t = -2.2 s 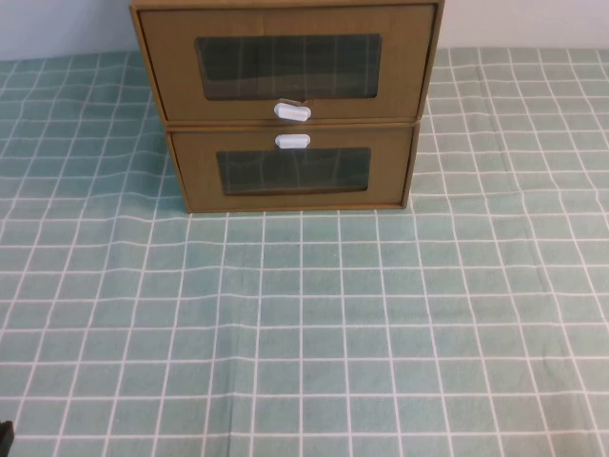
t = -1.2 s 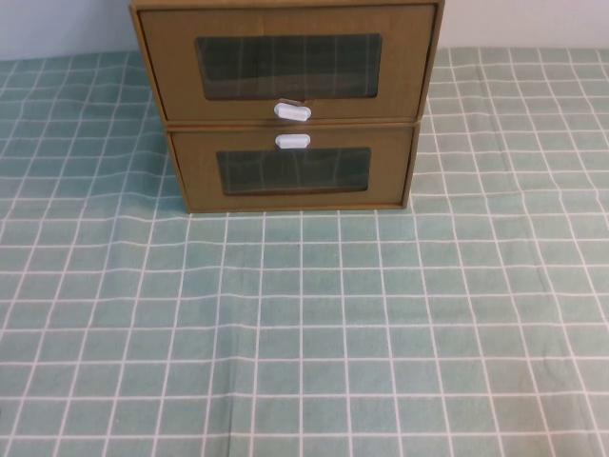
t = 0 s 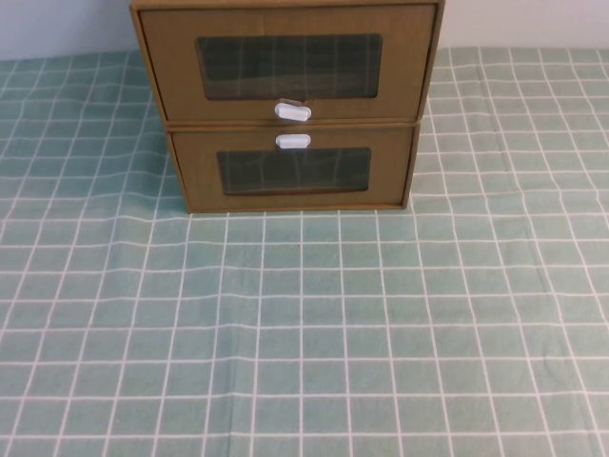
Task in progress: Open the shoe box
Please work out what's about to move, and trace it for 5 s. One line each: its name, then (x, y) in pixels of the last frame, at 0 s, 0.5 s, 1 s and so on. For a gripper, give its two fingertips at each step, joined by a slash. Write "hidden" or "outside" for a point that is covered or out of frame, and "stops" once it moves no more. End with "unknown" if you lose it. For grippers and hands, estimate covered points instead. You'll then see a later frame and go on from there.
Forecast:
brown cardboard shoe box drawer: (289, 65) (289, 65) (290, 68) (290, 71) (291, 75) (291, 76) (291, 76) (291, 76) (291, 76) (292, 75) (296, 78)
right gripper: outside outside outside (407, 225)/(468, 46) (339, 234)/(372, 62) (311, 186)/(330, 83) (304, 135)/(318, 99) (307, 132)/(326, 93) (304, 130)/(324, 85) (303, 125)/(325, 82) (306, 130)/(328, 89)

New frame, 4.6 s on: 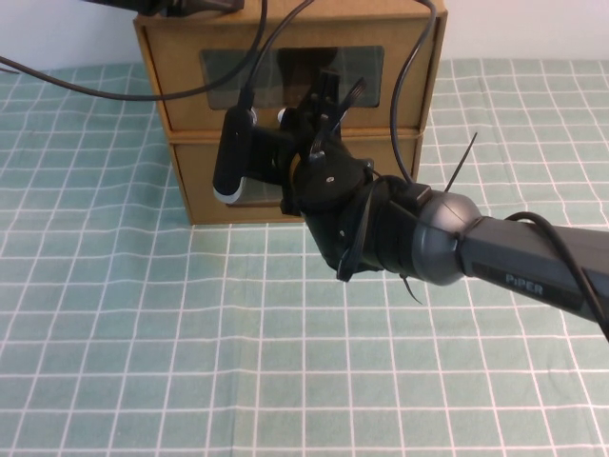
brown cardboard shoe box drawer: (292, 74) (297, 79) (285, 91) (284, 130) (280, 133) stops
left gripper: (243, 1)/(242, 8) (248, 2)/(247, 10) (236, 0)/(234, 2) (236, 0)/(234, 2) outside outside outside outside outside (0, 375)/(25, 447) (1, 403)/(15, 423)
right gripper: (303, 124)/(325, 82) (307, 131)/(328, 91) (295, 168)/(311, 122) (303, 238)/(325, 190) (295, 290)/(350, 164) (288, 331)/(369, 143) outside outside outside outside outside

